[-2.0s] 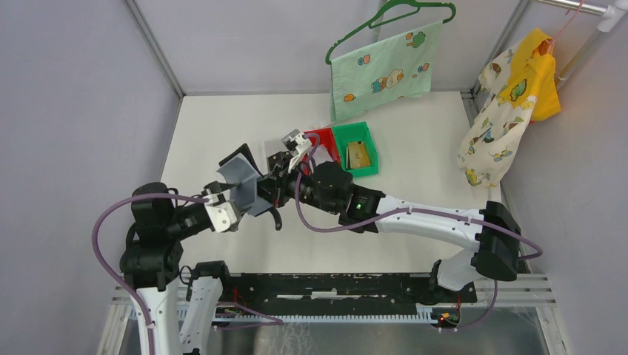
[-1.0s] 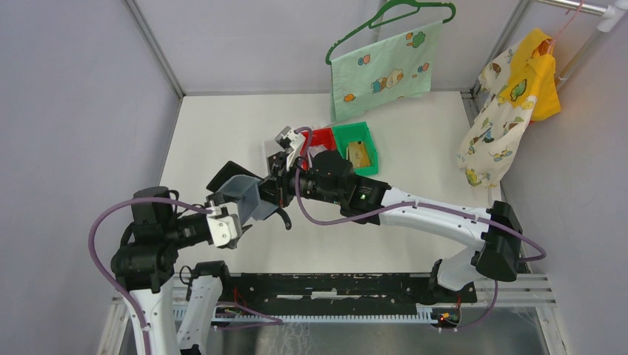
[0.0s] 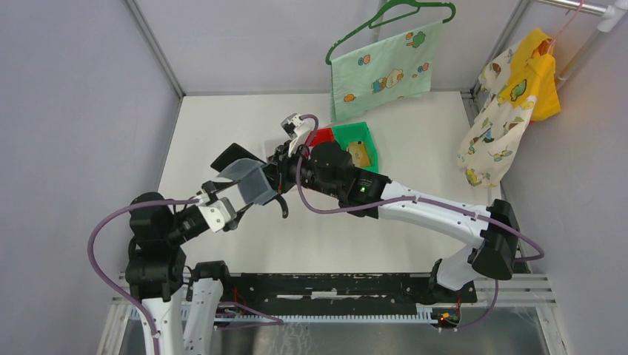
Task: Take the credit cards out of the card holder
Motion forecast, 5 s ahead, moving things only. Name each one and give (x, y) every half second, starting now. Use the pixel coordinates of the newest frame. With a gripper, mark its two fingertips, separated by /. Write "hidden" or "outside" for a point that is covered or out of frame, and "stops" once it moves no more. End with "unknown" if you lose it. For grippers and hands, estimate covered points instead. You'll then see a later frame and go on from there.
robot's left gripper: (241, 180)/(252, 200) (241, 179)/(252, 198) (240, 180)/(251, 198) (238, 178)/(248, 195) (242, 183)/(252, 202) (244, 191)/(253, 212) (244, 193)/(253, 214) (240, 179)/(251, 197) stops

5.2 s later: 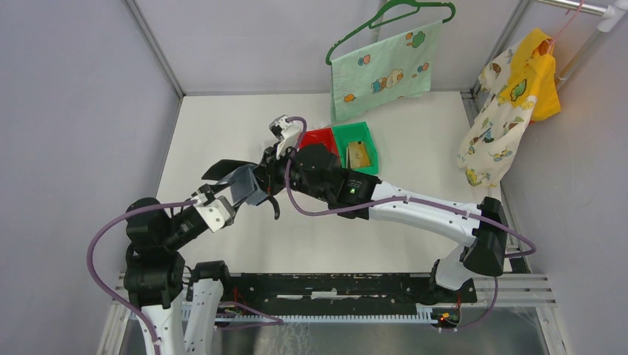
black card holder with clear sleeves: (242, 181) (246, 183) (250, 186) (254, 190) (259, 195) (260, 200) (260, 202) (266, 200) (272, 201) (273, 207) (267, 204)
robot's left gripper: (235, 180)/(245, 194) (233, 179)/(244, 193) (230, 177)/(239, 189) (221, 166)/(238, 186) (221, 164)/(244, 191) (245, 190)/(245, 190) (248, 199)/(248, 199) (256, 202)/(256, 202) (260, 203)/(260, 203) (262, 199)/(263, 208) (262, 198)/(262, 198)
robot's right gripper: (246, 173)/(247, 172) (251, 176)/(252, 175) (256, 179)/(257, 178) (257, 184)/(258, 183) (260, 187)/(261, 185) (259, 191)/(260, 189) (285, 188)/(296, 161) (272, 199)/(272, 163) (263, 195)/(263, 194) (263, 200)/(263, 200) (265, 201)/(265, 196)

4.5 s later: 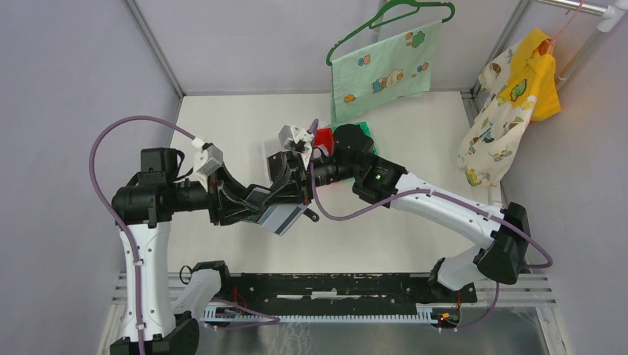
black card holder with clear sleeves: (274, 207) (268, 204) (265, 191) (264, 185) (263, 186) stops
dark credit card: (256, 203) (257, 202) (256, 190) (256, 184) (256, 185) (256, 188) (258, 191) (261, 193) (262, 193) stops
robot's left gripper: (262, 198)/(263, 208) (262, 198)/(262, 198) (261, 186)/(261, 186) (261, 177)/(261, 177) (262, 180)/(262, 180) stops
robot's right gripper: (263, 200)/(263, 200) (265, 200)/(265, 199) (291, 181)/(292, 164) (274, 203)/(274, 195) (269, 197)/(269, 190) (262, 190)/(262, 189) (266, 190)/(266, 190) (269, 192)/(269, 192) (273, 192)/(272, 190) (276, 189)/(275, 189) (279, 191)/(279, 191)

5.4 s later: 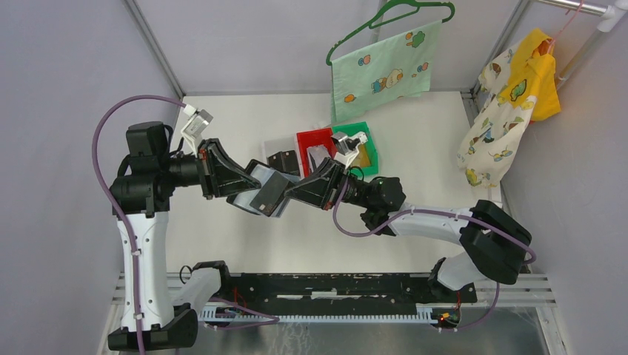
robot's left gripper: (261, 183)/(261, 183) (261, 182)/(261, 182) (261, 182)/(261, 182) (261, 182)/(261, 182) (260, 181)/(260, 181) (260, 181)/(260, 185) (260, 179)/(260, 179) (259, 173)/(259, 173) stops

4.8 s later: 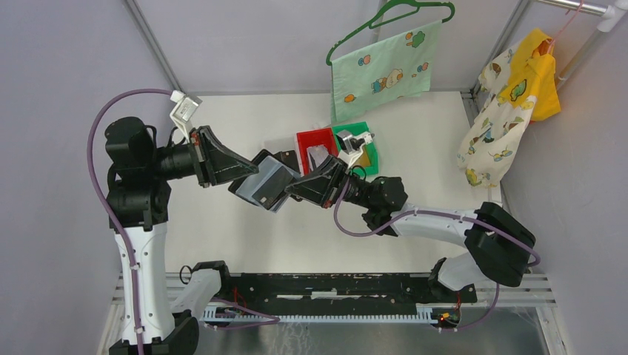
black card holder with clear sleeves: (265, 181) (260, 182) (256, 179) (258, 178) (265, 183) (269, 177) (269, 175) (268, 166) (266, 165) (266, 170) (266, 171)
dark credit card: (274, 188) (264, 188) (266, 186) (267, 184) (265, 184) (265, 177) (267, 174) stops
robot's left gripper: (258, 167)/(258, 167) (257, 169)/(257, 169) (253, 166)/(253, 166) (254, 166)/(254, 166) (256, 163)/(258, 168) (259, 177)/(261, 186) (260, 179)/(260, 179) (259, 172)/(259, 172) (258, 174)/(258, 174) (259, 180)/(259, 180) (260, 179)/(260, 182)
robot's right gripper: (285, 186)/(285, 186) (276, 184)/(276, 184) (276, 183)/(276, 183) (278, 179)/(278, 179) (277, 183)/(277, 183) (277, 175)/(277, 175) (279, 175)/(279, 175) (273, 186)/(268, 178) (272, 178)/(267, 172) (269, 172)/(269, 172) (267, 173)/(267, 173)

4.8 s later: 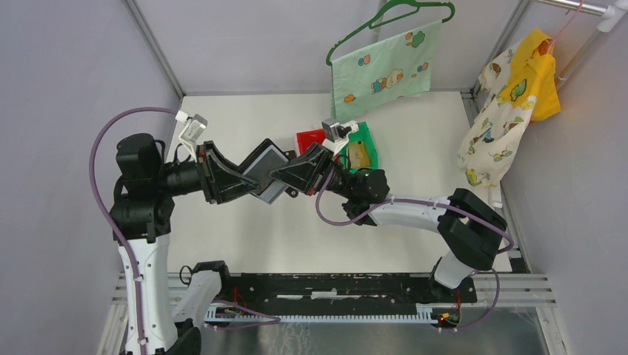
robot's left gripper: (259, 178)/(261, 183) (259, 173)/(259, 174) (258, 166)/(259, 167) stops
robot's right gripper: (268, 172)/(268, 172) (267, 172)/(267, 172) (268, 173)/(268, 173) (272, 179)/(269, 175) (269, 178)/(269, 178) (271, 180)/(271, 180) (275, 183)/(275, 183) stops

